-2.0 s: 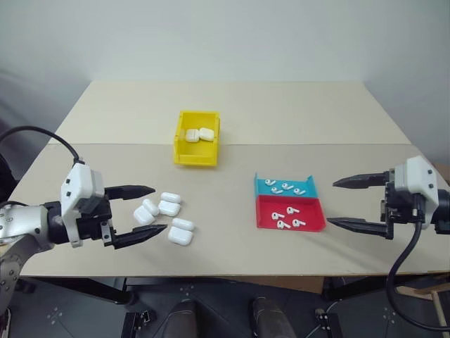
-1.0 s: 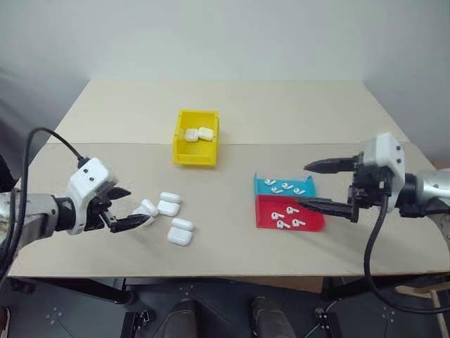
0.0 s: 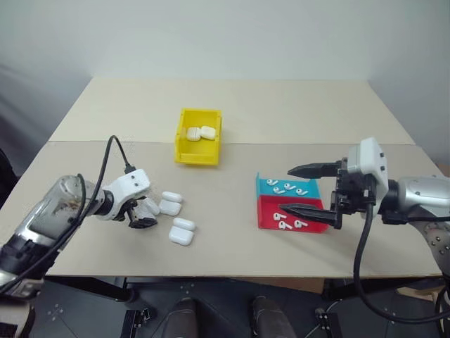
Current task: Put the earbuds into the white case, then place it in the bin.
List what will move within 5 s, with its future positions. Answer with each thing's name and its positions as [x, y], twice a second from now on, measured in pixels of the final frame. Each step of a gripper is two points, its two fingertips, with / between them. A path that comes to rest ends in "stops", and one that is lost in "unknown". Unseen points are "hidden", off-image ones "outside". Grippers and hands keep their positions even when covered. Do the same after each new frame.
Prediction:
white earbud case: [146, 212] [146, 212] [143, 211] [176, 186] [209, 161] [242, 159] [239, 168] [227, 193] [164, 206] [147, 228] [147, 231]
left gripper: [143, 201]/[157, 223] [136, 202]/[150, 228] [139, 204]/[150, 226] [173, 177]/[188, 200] [207, 151]/[225, 174] [252, 146]/[257, 184] [250, 155]/[253, 192] [233, 181]/[237, 210] [171, 194]/[169, 224] [154, 216]/[149, 244] [152, 218]/[142, 248]
right gripper: [287, 173]/[278, 206] [286, 174]/[277, 206] [286, 173]/[276, 206] [289, 172]/[277, 203] [292, 172]/[278, 201] [302, 177]/[287, 207] [294, 181]/[281, 211] [285, 180]/[271, 210] [282, 184]/[269, 214] [279, 186]/[267, 217] [278, 189]/[266, 220]

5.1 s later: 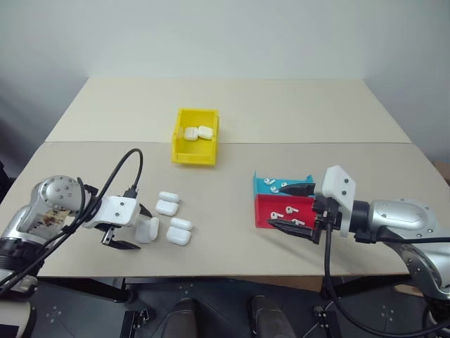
white earbud case: [148, 230] [148, 230] [148, 230] [151, 226] [167, 206] [213, 175] [227, 173] [238, 179] [241, 184] [241, 183] [241, 178]
white earbud: [298, 223] [298, 223] [298, 223] [298, 223] [298, 223] [298, 223] [298, 223] [298, 223] [298, 223] [298, 220] [297, 187]
left gripper: [152, 217]/[141, 248] [147, 218]/[136, 248] [148, 218]/[142, 246] [151, 215]/[148, 240] [172, 195]/[171, 223] [217, 168]/[227, 196] [230, 167]/[242, 198] [240, 172]/[253, 204] [243, 176]/[255, 209] [243, 176]/[255, 209] [244, 171]/[255, 203]
right gripper: [278, 190]/[266, 221] [276, 190]/[264, 221] [276, 190]/[264, 222] [277, 190]/[265, 221] [280, 187]/[268, 217] [290, 182]/[279, 210] [293, 197]/[286, 218] [297, 211]/[296, 227] [297, 215]/[295, 229] [296, 216]/[294, 224] [297, 183]/[294, 191]

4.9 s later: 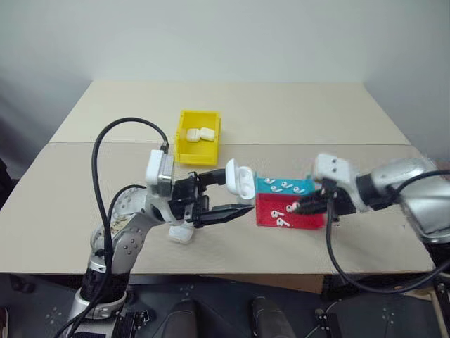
white earbud case: [240, 182] [245, 165] [251, 166] [254, 168] [253, 167] [252, 167] [235, 161] [232, 162] [232, 163] [230, 165] [229, 165]
white earbud: [296, 206] [300, 111] [266, 133] [256, 146] [257, 152] [255, 158] [238, 153] [234, 154] [234, 155] stops
left gripper: [243, 174]/[255, 206] [248, 159]/[259, 189] [253, 161]/[264, 191] [256, 162]/[266, 192] [255, 162]/[265, 192] [254, 161]/[264, 192] [237, 154]/[250, 183] [233, 156]/[247, 184] [233, 157]/[247, 184] [231, 159]/[246, 187] [230, 159]/[245, 187]
right gripper: [296, 203]/[294, 211] [300, 104]/[293, 113] [268, 127]/[259, 136] [257, 139]/[248, 149] [259, 142]/[251, 154] [262, 135]/[252, 158] [290, 143]/[286, 166] [300, 163]/[302, 174] [297, 177]/[300, 187] [293, 182]/[297, 192] [292, 184]/[295, 192]

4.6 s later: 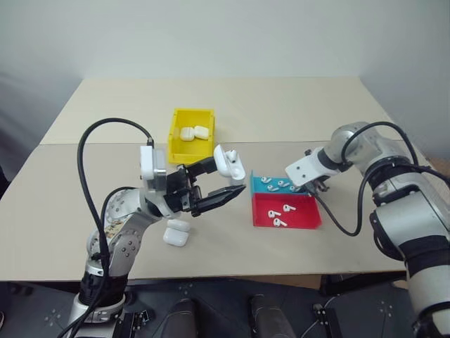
white earbud case: [230, 165] [229, 165] [229, 165] [234, 160] [241, 154] [244, 152] [244, 154] [247, 156] [260, 165] [261, 161] [248, 149]
white earbud: [232, 157] [231, 157] [231, 156] [236, 152] [243, 146] [248, 145] [248, 146] [250, 149] [262, 159] [267, 162] hidden
white earbud: [299, 192] [296, 190] [294, 184] [294, 161] [280, 141] [259, 141] [252, 154] [254, 161] [265, 170] [271, 172] hidden
left gripper: [231, 159]/[246, 187] [230, 159]/[245, 187] [230, 158]/[245, 186] [235, 154]/[249, 182] [242, 149]/[255, 177] [246, 147]/[258, 176] [247, 148]/[258, 177] [249, 151]/[259, 179] [261, 159]/[269, 185] [260, 154]/[271, 179] [244, 141]/[258, 163]
right gripper: [292, 182]/[297, 192] [292, 184]/[295, 192] [292, 181]/[294, 187] [293, 159]/[292, 166] [281, 136]/[275, 146] [261, 136]/[253, 146] [258, 149]/[250, 166] [264, 148]/[259, 170] [257, 136]/[256, 140] [244, 141]/[243, 145] [255, 123]/[255, 126]

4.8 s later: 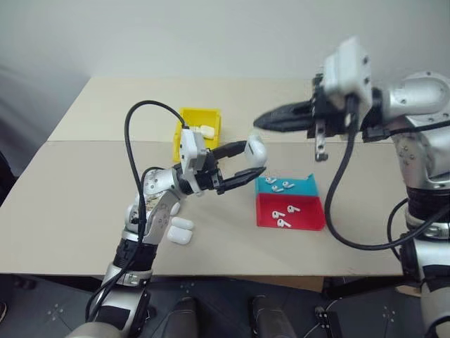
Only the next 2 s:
white earbud case: [256, 151] [237, 146] [218, 141] [212, 139] [212, 139]
left gripper: [252, 143]/[266, 168] [232, 139]/[245, 156] [211, 135]/[223, 145] [181, 133]/[199, 149] [165, 142]/[188, 167]
right gripper: [254, 122]/[253, 125] [258, 124]/[257, 127] [262, 127]/[261, 129] [267, 149]/[266, 152] [273, 175]/[272, 177]

